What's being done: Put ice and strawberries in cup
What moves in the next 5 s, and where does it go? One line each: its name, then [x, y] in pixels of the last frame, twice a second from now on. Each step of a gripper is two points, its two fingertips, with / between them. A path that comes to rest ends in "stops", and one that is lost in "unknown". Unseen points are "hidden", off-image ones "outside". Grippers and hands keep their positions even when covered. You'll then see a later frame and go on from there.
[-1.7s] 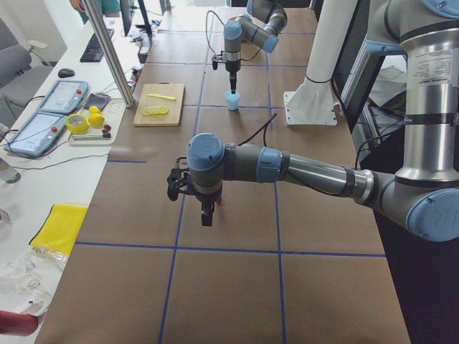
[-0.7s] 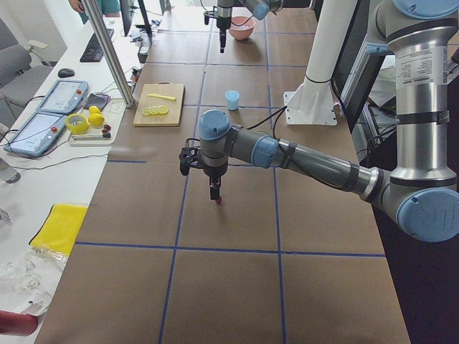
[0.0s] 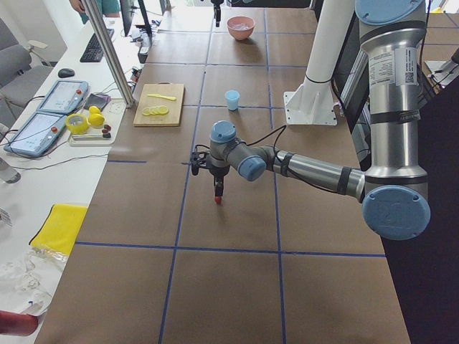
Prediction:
small red strawberry: [218, 200] hidden hidden hidden hidden hidden hidden hidden [215, 166] [220, 135] [226, 106]
robot's left gripper: [218, 196]/[218, 177] [214, 200]/[213, 183] [215, 206]/[213, 188] [216, 208]/[214, 191] [217, 208]/[215, 190] [219, 207]/[217, 191] [220, 205]/[218, 193] [221, 197]/[220, 191] [216, 173]/[215, 167] [213, 132]/[212, 127] [226, 109]/[224, 105]
robot's right gripper: [217, 27]/[216, 19] [218, 16]/[216, 8] [218, 14]/[216, 7] [218, 14]/[216, 6] [218, 14]/[217, 6] [218, 14]/[217, 6] [218, 14]/[217, 6] [219, 13]/[217, 6] [221, 9]/[219, 2] [224, 3]/outside [229, 2]/outside

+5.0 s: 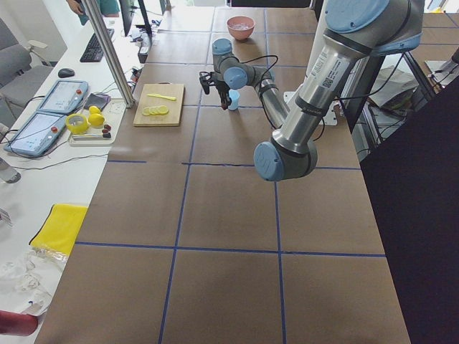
small red strawberry: [225, 107] [230, 98] [234, 90] hidden hidden hidden hidden hidden hidden hidden hidden
robot's left gripper: [224, 111]/[222, 106] [233, 96]/[231, 92] [234, 92]/[232, 88] [234, 93]/[232, 88] [235, 94]/[230, 83] [230, 98]/[226, 87] [220, 113]/[218, 100] [205, 132]/[207, 118] [195, 173]/[201, 155] [204, 222]/[209, 199] [205, 244]/[208, 218]

